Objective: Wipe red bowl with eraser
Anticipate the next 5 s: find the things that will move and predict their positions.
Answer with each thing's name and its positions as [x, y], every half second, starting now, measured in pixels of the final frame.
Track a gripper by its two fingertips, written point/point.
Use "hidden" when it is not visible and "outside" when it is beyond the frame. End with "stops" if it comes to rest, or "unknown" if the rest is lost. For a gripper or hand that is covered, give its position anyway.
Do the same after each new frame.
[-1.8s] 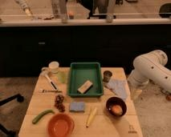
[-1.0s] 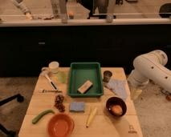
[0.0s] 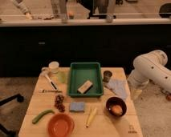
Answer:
robot's right gripper: [133, 101]/[128, 81] [133, 101]/[128, 81] [133, 101]/[128, 81] [133, 101]/[128, 81] [133, 101]/[128, 81] [133, 101]/[128, 81] [133, 101]/[128, 81] [133, 101]/[127, 81] [126, 101]/[115, 82] [116, 99]/[103, 84] [108, 98]/[94, 84]

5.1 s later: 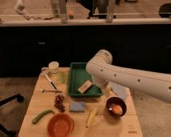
robot's right gripper: [108, 98]/[94, 84] [108, 98]/[94, 85] [101, 95]/[85, 84] [93, 92]/[77, 83] [90, 91]/[75, 83] [89, 91]/[76, 82] [89, 91]/[76, 82] [90, 91]/[77, 83] [91, 93]/[78, 85] [92, 94]/[78, 87] [89, 93]/[79, 88]

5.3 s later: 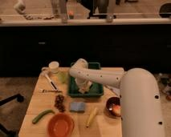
whiteboard eraser: [85, 87] [85, 88] [84, 88] [83, 88] [83, 91] [87, 97] [90, 103] [91, 105] [87, 108] [80, 116] [72, 124]
robot's right gripper: [86, 92]/[81, 90] [83, 90]/[82, 90] [83, 89]/[82, 89] [82, 87]/[81, 87] [83, 90]/[81, 90] [85, 95]/[84, 95] [90, 102]/[89, 102] [90, 103]/[89, 103] [89, 105]/[88, 104] [79, 114]/[77, 114] [72, 123]/[70, 123]

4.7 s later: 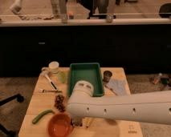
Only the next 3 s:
whiteboard eraser: [77, 120] [69, 127] [64, 130] [58, 134] [58, 135] [63, 130] [58, 132]
robot's right gripper: [76, 118]/[75, 118] [68, 125]/[66, 125] [62, 129]/[61, 129] [54, 133]/[53, 133] [56, 135]/[54, 135] [61, 130]/[60, 130] [57, 132]/[56, 132]

